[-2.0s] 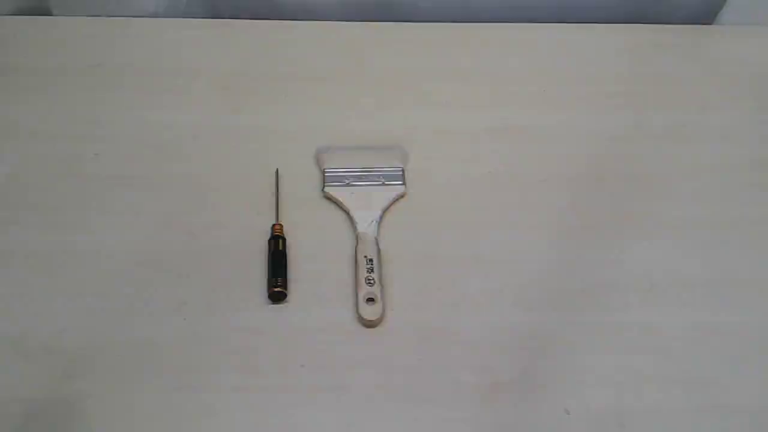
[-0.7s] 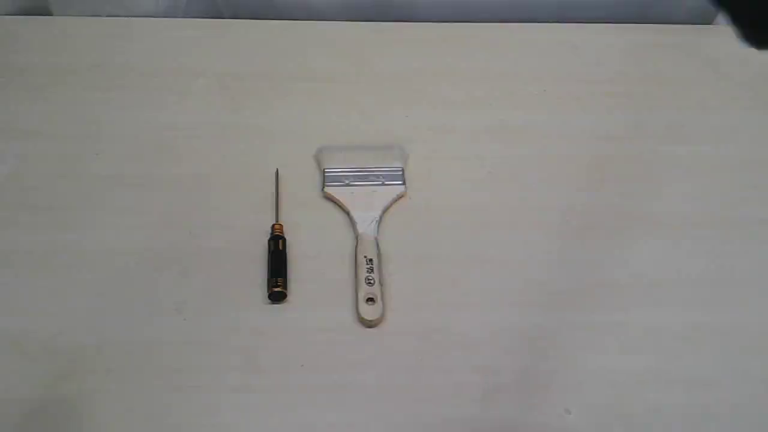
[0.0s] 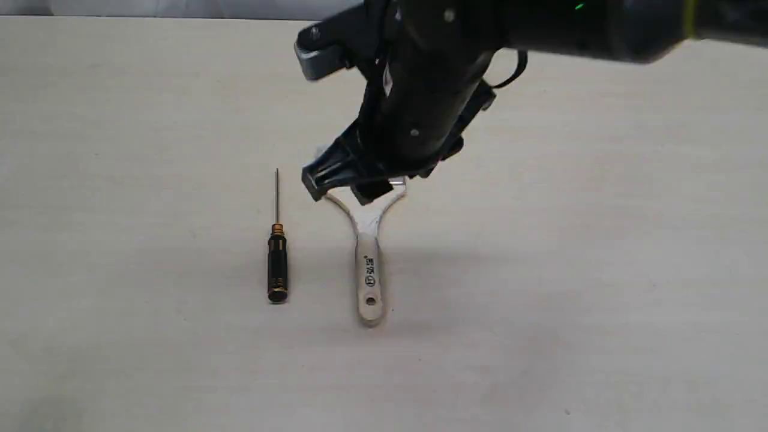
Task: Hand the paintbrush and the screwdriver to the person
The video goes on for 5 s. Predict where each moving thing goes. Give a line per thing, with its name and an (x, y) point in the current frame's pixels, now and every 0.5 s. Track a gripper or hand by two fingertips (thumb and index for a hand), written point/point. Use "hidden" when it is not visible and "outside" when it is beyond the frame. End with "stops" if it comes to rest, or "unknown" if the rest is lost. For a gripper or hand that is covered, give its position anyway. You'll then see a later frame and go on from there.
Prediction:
wooden-handled paintbrush: (365, 221) (365, 221) (358, 217) (346, 212) (287, 116) (139, 26) (45, 92) hidden hidden hidden hidden
person's hand: outside (134, 0)/(199, 0) (150, 0)/(213, 3) (150, 0)/(212, 11) (166, 0)/(228, 11) (120, 0)/(221, 43) (47, 34)/(115, 70) outside outside (162, 0)/(224, 1) (150, 0)/(223, 34)
robot's right gripper: (358, 194)/(407, 168) (342, 242)/(388, 225) (339, 241)/(385, 229) (348, 227)/(371, 220) (275, 129)/(303, 118) (118, 30)/(151, 16) (136, 92)/(193, 61) (231, 37)/(285, 4) (239, 142)/(294, 108) (239, 241)/(291, 205) (255, 270)/(292, 248)

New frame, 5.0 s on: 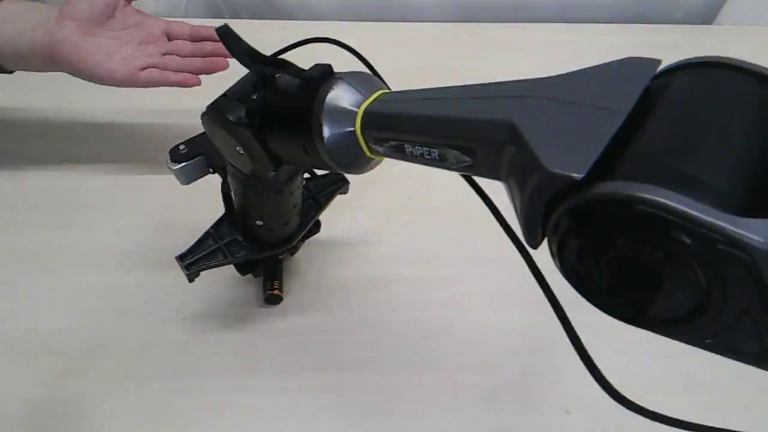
black and gold screwdriver: (272, 248) (253, 246) (108, 101) (138, 88) (128, 122) hidden hidden hidden hidden hidden hidden
person's hand: (150, 0)/(223, 34) (173, 0)/(234, 50) (126, 36)/(226, 91) (129, 35)/(213, 101) (134, 54)/(199, 118) outside outside outside outside outside outside
robot's right gripper: (255, 270)/(292, 248) (245, 255)/(263, 244) (93, 98)/(120, 85) (129, 124)/(175, 99) outside outside outside outside outside outside outside

